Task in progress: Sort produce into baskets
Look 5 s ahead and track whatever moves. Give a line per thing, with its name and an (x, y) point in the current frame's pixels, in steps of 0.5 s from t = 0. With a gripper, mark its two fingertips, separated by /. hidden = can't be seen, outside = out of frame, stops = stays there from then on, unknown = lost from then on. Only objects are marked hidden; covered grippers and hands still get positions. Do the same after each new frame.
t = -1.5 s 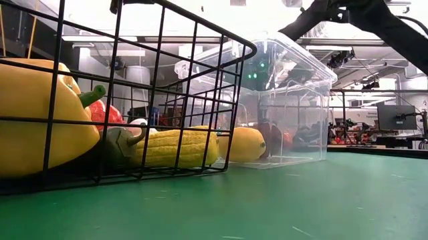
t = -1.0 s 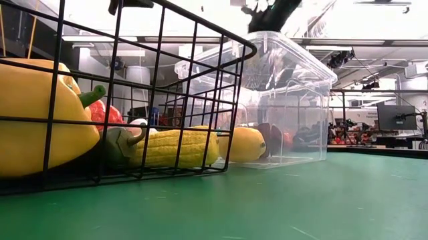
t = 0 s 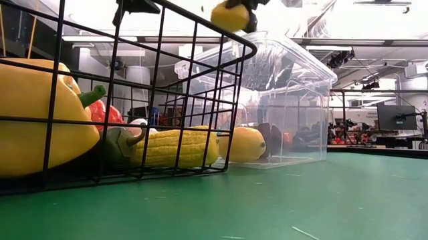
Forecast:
yellow wrinkled fruit: (230, 17) (255, 62) (281, 108) (301, 144) stops
red apple: (278, 140) (278, 140) (278, 140) (278, 140) (278, 140) (278, 140) (278, 140) (278, 140) (278, 140) (280, 128) (274, 43)
robot's left gripper: (161, 14)/(161, 14) (161, 13)/(161, 13) (163, 17)/(163, 17) (165, 20)/(165, 20) stops
robot's right gripper: (225, 7)/(224, 25) (278, 57)/(280, 69) (285, 77)/(291, 89) (252, 39)/(264, 56) (267, 58)/(285, 56) (264, 126)/(286, 131) (264, 132)/(287, 135) (265, 132)/(283, 134) (276, 133)/(279, 133) (277, 122)/(277, 122) (272, 36)/(272, 36)

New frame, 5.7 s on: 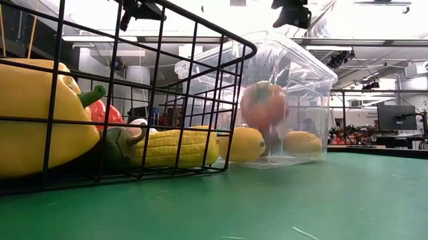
red apple: (264, 107) (273, 133) stops
white garlic bulb: hidden hidden hidden hidden hidden hidden (241, 12) hidden (127, 114) (129, 119) (132, 127)
robot's left gripper: (166, 20)/(166, 20) (166, 20)/(166, 20) (166, 23)/(166, 23) (163, 27)/(163, 27) (155, 39)/(155, 39) (154, 40)/(154, 40) (161, 31)/(161, 31) (190, 13)/(190, 13) (192, 5)/(192, 5) (187, 45)/(190, 40) (208, 93)/(214, 80)
robot's right gripper: (273, 10)/(274, 25) (260, 62)/(276, 72) (255, 117)/(272, 131) (254, 130)/(270, 144) (250, 139)/(266, 151) (253, 107)/(257, 113) (246, 20)/(249, 29) outside outside outside/(227, 18) (252, 6)/(267, 26)

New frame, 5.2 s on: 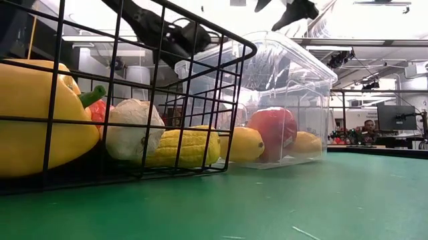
yellow wrinkled fruit: (302, 145) (312, 145) (320, 145) stops
red apple: (271, 134) (282, 134) (289, 134) (286, 135) (286, 135) (286, 135) (286, 135) (291, 134) stops
yellow pear: hidden hidden hidden (211, 97) (207, 49) (221, 15) (249, 13) (246, 104) (242, 142) stops
clear plastic bin: (256, 101) (266, 100) (274, 99) stops
yellow lemon: (241, 145) (248, 145) (254, 145) (254, 145) (254, 145) (254, 145) (254, 145) (257, 145) stops
robot's left gripper: (223, 107)/(231, 94) (237, 130)/(251, 126) (237, 143)/(248, 141) (227, 117)/(233, 114) (205, 39)/(207, 32) (219, 16)/(220, 1) (255, 15)/outside (238, 26)/outside (181, 12)/outside (140, 32)/(140, 32) (132, 54)/(132, 54)
robot's right gripper: (256, 12)/(272, 29) (256, 12)/(273, 30) (257, 12)/(273, 30) (257, 13)/(273, 30) (272, 11)/(283, 30) (309, 14)/(323, 28) outside/(316, 14) outside/(315, 11) (296, 8)/(308, 19) (292, 13)/(292, 13) (327, 9)/(327, 9)

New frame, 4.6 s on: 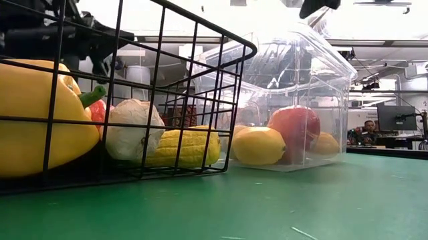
robot's left gripper: (137, 36)/(137, 36) (132, 53)/(132, 53) (132, 57)/(132, 57) (119, 44)/(119, 44) (111, 60)/(111, 60) (111, 59)/(111, 59) (110, 58)/(110, 58) (109, 57)/(109, 57) (104, 53)/(104, 53) stops
robot's right gripper: (300, 16)/(300, 17) (337, 7)/(337, 7) (311, 37)/(311, 37) (338, 28)/(338, 28) (342, 45)/(342, 45) (342, 65)/(342, 65) (346, 43)/(346, 43) (345, 53)/(345, 53) stops

